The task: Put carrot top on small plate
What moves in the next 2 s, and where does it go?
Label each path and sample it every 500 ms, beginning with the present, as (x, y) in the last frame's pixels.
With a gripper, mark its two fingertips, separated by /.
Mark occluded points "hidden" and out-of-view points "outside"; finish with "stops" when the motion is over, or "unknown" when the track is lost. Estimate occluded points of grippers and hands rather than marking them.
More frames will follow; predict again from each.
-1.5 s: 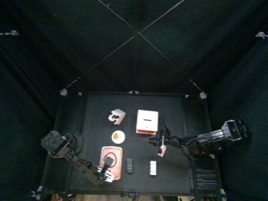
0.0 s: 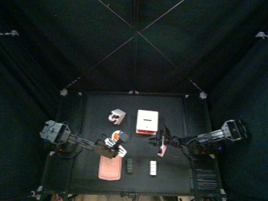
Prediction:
robot's left gripper: (115, 144)/(121, 149) (116, 136)/(122, 140) (118, 135)/(125, 139) stops

